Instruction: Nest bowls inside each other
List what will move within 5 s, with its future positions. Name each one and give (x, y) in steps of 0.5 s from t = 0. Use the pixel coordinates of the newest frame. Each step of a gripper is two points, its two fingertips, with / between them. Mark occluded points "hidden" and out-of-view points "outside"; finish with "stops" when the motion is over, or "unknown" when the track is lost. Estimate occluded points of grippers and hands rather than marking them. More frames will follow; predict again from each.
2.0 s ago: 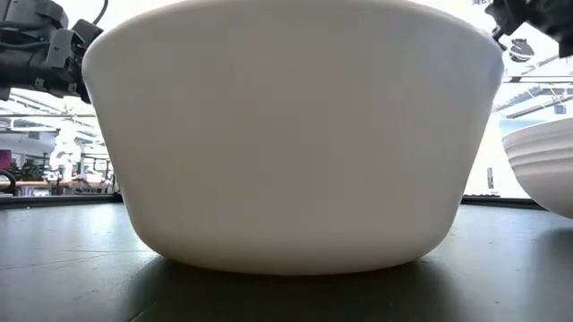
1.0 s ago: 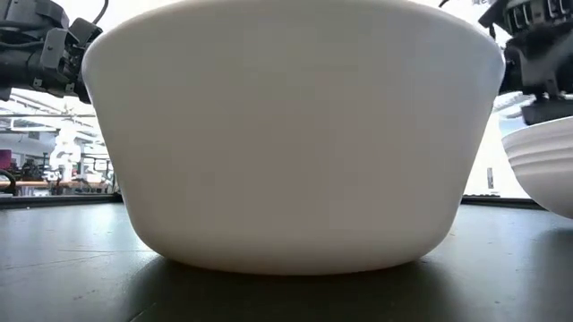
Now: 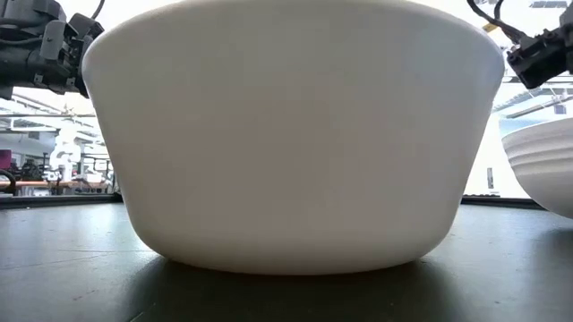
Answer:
right gripper: outside outside outside outside outside (421, 36)/(430, 38) (398, 61)/(407, 64) (377, 89)/(386, 92) (371, 116)/(380, 119) (368, 137)/(377, 140) (366, 146)/(377, 150)

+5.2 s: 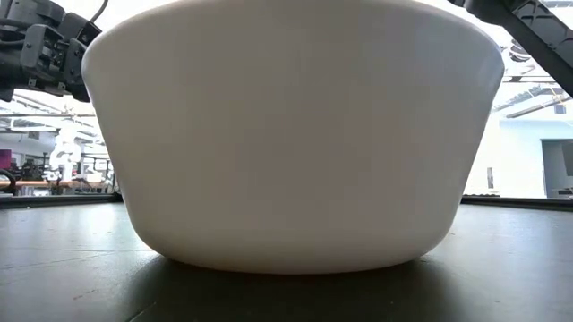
left gripper: (145, 106)/(136, 92) (145, 106)/(136, 92) (145, 106)/(136, 92) (145, 106)/(136, 93) (145, 109)/(136, 96) (145, 109)/(136, 95) (145, 107)/(136, 94) (150, 109)/(141, 96) (144, 107)/(135, 92) (120, 113)/(122, 93) (86, 123)/(106, 99)
right gripper: (365, 147)/(378, 150) (356, 145)/(387, 150) (357, 124)/(388, 129) (361, 95)/(392, 99) (376, 63)/(406, 69) (400, 73)/(420, 83) (430, 103)/(439, 116) (437, 122)/(443, 135) (434, 123)/(441, 136) stops

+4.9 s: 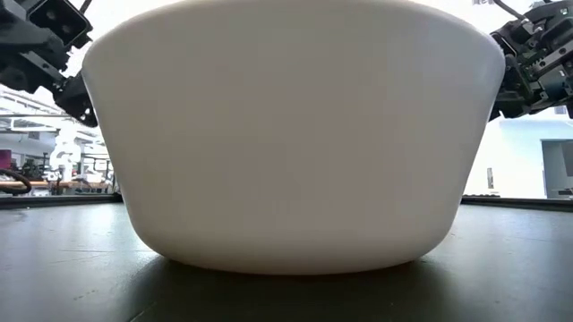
left gripper: (95, 123)/(112, 98) (53, 117)/(86, 95) (22, 97)/(70, 76) outside outside outside outside outside (233, 58)/(242, 54) (264, 94)/(273, 89) (267, 112)/(276, 107)

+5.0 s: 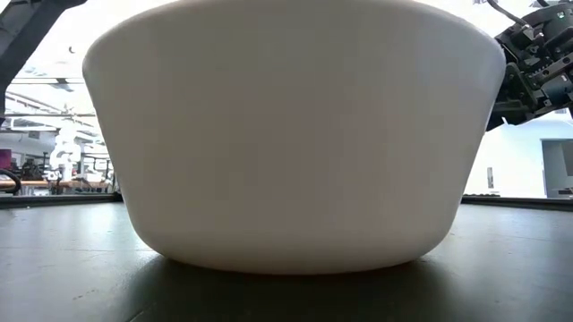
left gripper: (267, 112)/(276, 107) (268, 123)/(277, 119) (266, 131)/(281, 125) (259, 132)/(286, 125) (255, 130)/(286, 123) (239, 111)/(267, 104) (215, 86)/(239, 77) (189, 102)/(193, 86) (183, 130)/(173, 115) (182, 142)/(170, 127) (182, 142)/(170, 128)
right gripper: (435, 131)/(442, 144) (435, 131)/(442, 144) (435, 131)/(442, 144) (435, 131)/(442, 144) (435, 131)/(442, 144) (435, 131)/(443, 145) (436, 133)/(443, 146) (427, 105)/(440, 119) (400, 80)/(424, 90) (372, 58)/(414, 64) (362, 56)/(409, 61)

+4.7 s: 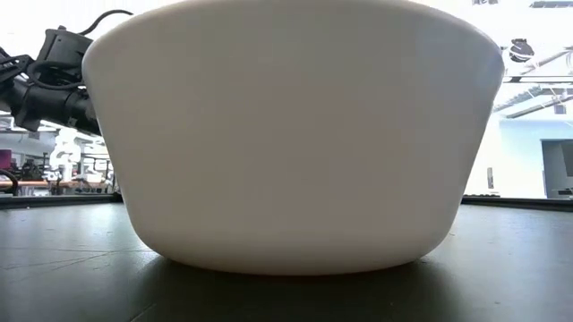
right gripper: (367, 54)/(412, 58) (358, 58)/(407, 63) (358, 67)/(407, 72) (363, 70)/(412, 74) (369, 73)/(418, 78) (382, 89)/(429, 94) (387, 98)/(432, 103) (380, 96)/(422, 100) (379, 99)/(408, 104) (384, 107)/(402, 110) (389, 113)/(400, 116)

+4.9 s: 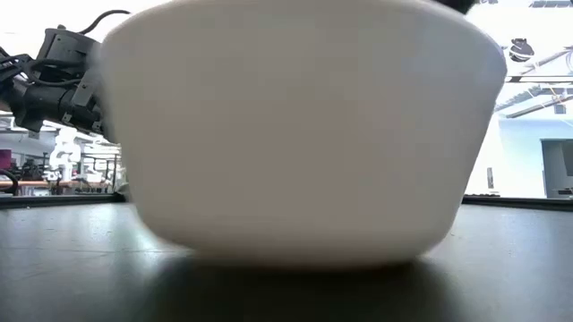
large smooth white bowl: (300, 128) (308, 138) (316, 149) (318, 151) (318, 151) (319, 152) (312, 148) (306, 146) (309, 143) (328, 128) (364, 104)
right gripper: (389, 112)/(400, 115) (385, 120)/(397, 122) (381, 128)/(395, 130) (379, 132)/(412, 135) (384, 135)/(429, 139) (396, 139)/(432, 142) (406, 134)/(430, 137) (409, 134)/(427, 136) (413, 136)/(424, 139) (423, 120)/(433, 123) (454, 97)/(465, 100)

